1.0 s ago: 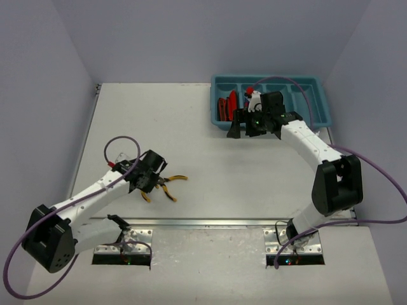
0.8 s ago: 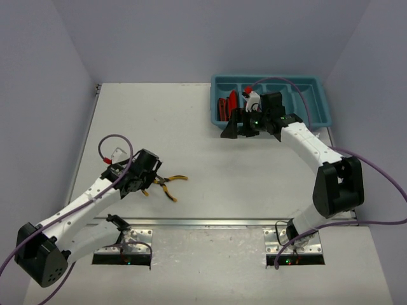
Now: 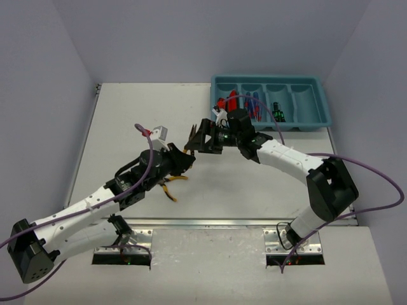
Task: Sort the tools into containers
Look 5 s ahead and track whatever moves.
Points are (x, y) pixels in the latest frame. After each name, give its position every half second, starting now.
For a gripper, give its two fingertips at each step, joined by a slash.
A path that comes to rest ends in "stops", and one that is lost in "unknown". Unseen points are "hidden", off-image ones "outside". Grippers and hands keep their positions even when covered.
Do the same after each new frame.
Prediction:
yellow-handled pliers: (189, 147) (192, 147) (231, 137) (258, 128) (284, 119) (305, 112) stops
yellow-handled pliers: (168, 186) (168, 186) (168, 186) (168, 186) (168, 186) (168, 186) (168, 186) (168, 186) (178, 176) (190, 165) (190, 164)
robot's left gripper: (191, 157)/(192, 157) (194, 160)/(195, 160) (170, 148)/(192, 144) (161, 169)/(184, 166) (159, 172)/(181, 170) (157, 178)/(179, 173) (156, 194)/(173, 185) (167, 197)/(169, 196) (172, 188)/(173, 188) (185, 173)/(186, 173) (185, 173)/(186, 173)
robot's right gripper: (186, 147)/(198, 150) (188, 147)/(189, 147) (230, 131)/(231, 132) (302, 84)/(303, 84) (302, 99)/(306, 99) (288, 92)/(308, 94) (223, 131)/(243, 125) (227, 140)/(248, 135) (208, 154)/(221, 149) (187, 173)/(194, 172) (184, 172)/(191, 172)

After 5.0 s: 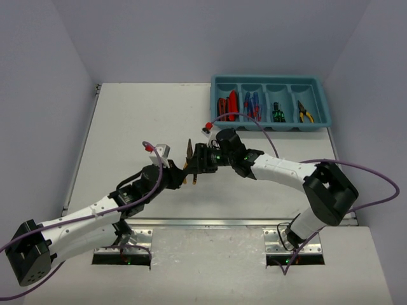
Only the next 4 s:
yellow-handled pliers: (190, 164) (194, 167) (205, 165) (279, 98) (299, 107) (305, 113) stops
robot's left gripper: (185, 173)/(186, 173) (188, 175)/(188, 175) (179, 171)/(197, 174) (160, 167)/(183, 166) (149, 161)/(173, 163) (153, 162)/(177, 165) (126, 156)/(150, 150) (108, 153)/(133, 144) (100, 155)/(125, 145)
robot's right gripper: (184, 171)/(191, 171) (189, 158)/(198, 158) (192, 161)/(193, 161) (281, 89)/(282, 89) (298, 95)/(300, 95) (301, 99)/(316, 97) (288, 86)/(312, 87) (278, 151)/(302, 152) (279, 165)/(303, 165)

